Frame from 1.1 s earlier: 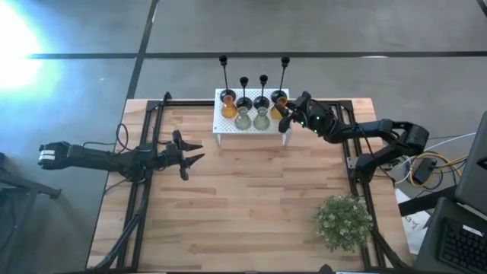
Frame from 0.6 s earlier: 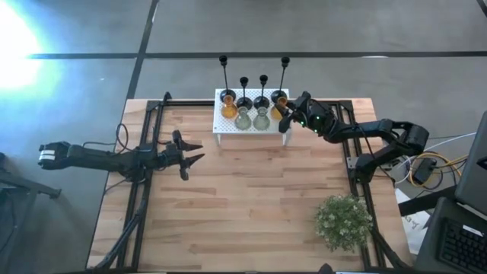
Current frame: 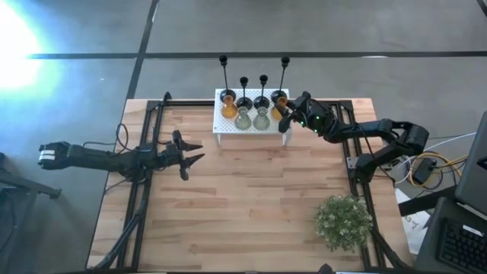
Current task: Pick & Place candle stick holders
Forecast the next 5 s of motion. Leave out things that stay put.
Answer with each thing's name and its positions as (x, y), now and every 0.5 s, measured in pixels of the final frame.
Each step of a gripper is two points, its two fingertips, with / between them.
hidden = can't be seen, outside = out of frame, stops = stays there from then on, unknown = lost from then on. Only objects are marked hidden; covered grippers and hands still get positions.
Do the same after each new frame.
robot's left gripper: (203, 146)/(205, 153) (203, 146)/(205, 153) (203, 146)/(205, 153) (203, 146)/(205, 153) (203, 146)/(205, 153) (203, 146)/(205, 153) (203, 147)/(205, 154) (203, 147)/(205, 154) (196, 144)/(198, 150) (193, 154)/(193, 161) (193, 155)/(193, 162)
robot's right gripper: (275, 104)/(278, 100) (272, 104)/(278, 96) (277, 98)/(286, 88) (296, 117)/(297, 105) (305, 143)/(305, 143) (309, 156)/(309, 156) (312, 158)/(312, 158) (309, 159)/(309, 159) (308, 151)/(308, 151) stops

